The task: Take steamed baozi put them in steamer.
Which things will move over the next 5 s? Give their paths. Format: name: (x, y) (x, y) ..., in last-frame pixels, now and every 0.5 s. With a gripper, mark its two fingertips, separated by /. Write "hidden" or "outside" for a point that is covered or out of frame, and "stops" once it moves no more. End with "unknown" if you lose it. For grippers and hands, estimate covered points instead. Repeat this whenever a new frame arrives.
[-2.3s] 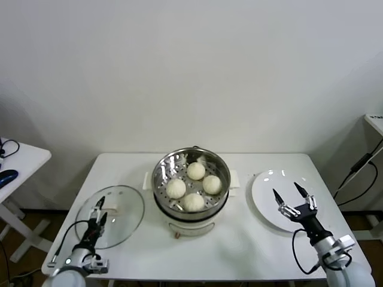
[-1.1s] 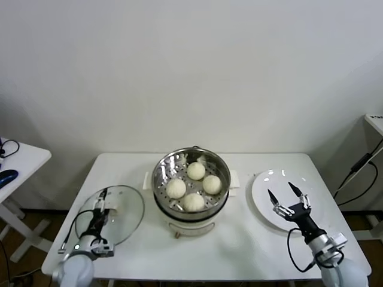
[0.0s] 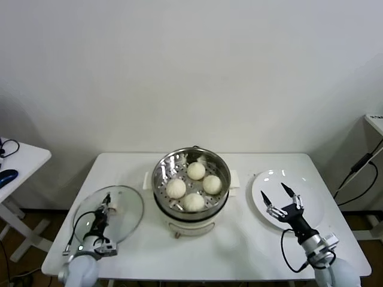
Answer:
glass lid with white handle: (108, 216) (103, 214) (91, 203) (99, 188) (129, 183) (158, 183) (179, 183) (188, 181) stops
robot's left gripper: (107, 194)/(108, 199) (103, 194)/(103, 196) (88, 183)/(88, 185) (85, 163)/(86, 164) (121, 157)/(122, 159) (153, 158)/(154, 160) (173, 157)/(174, 159) (184, 153)/(184, 155) (191, 153)/(191, 155) (190, 154)/(190, 156) (189, 155)/(189, 157)
robot's right gripper: (285, 184)/(264, 191) (287, 183)/(266, 190) (290, 180)/(269, 187) (288, 179)/(268, 186) (289, 180)/(269, 187) (288, 175)/(269, 183) stops

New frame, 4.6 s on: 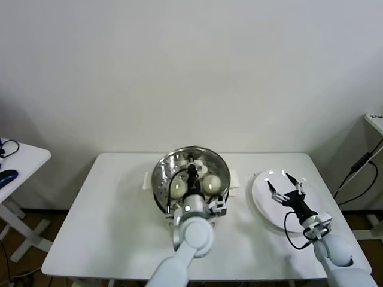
robot's left gripper: (190, 154)/(190, 156) (189, 156)/(189, 157) (189, 155)/(189, 157) (188, 154)/(189, 159) (185, 148)/(186, 164) (183, 150)/(186, 168) (182, 152)/(186, 170) (176, 155)/(182, 174) (153, 158)/(164, 176) (118, 167)/(142, 179) (92, 189)/(119, 193)
robot's right gripper: (289, 174)/(270, 180) (288, 174)/(269, 180) (288, 174)/(269, 180) (288, 173)/(268, 180) (287, 173)/(268, 180) (287, 174)/(267, 181) (286, 174)/(267, 181) (285, 174)/(266, 181) (286, 173)/(267, 180) (291, 176)/(271, 182) (294, 182)/(273, 187)

